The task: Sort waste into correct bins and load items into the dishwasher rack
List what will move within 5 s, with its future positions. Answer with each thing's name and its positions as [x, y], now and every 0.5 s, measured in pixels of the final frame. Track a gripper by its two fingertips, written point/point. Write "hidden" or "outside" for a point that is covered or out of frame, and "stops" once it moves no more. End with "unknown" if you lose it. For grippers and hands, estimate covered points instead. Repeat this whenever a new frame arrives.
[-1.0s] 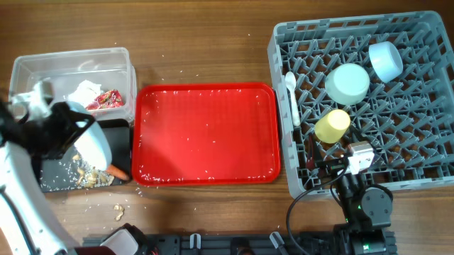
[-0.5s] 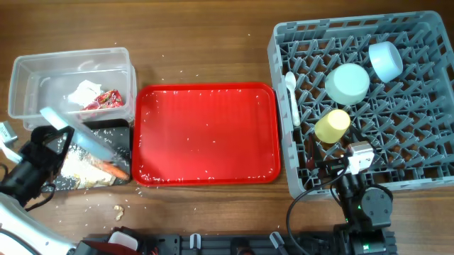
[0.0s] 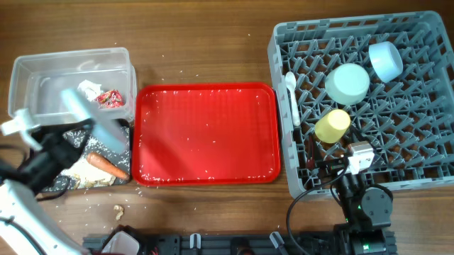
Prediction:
light blue plate: [94, 120] [236, 37] [261, 50] [287, 64] [301, 70] stops
robot's left gripper: [92, 121]/[92, 121] [240, 44]/[240, 44] [293, 58]/[296, 55] [244, 67]/[269, 63] [114, 118]/[161, 130] [121, 125]/[162, 134] [129, 133]/[166, 140] stops

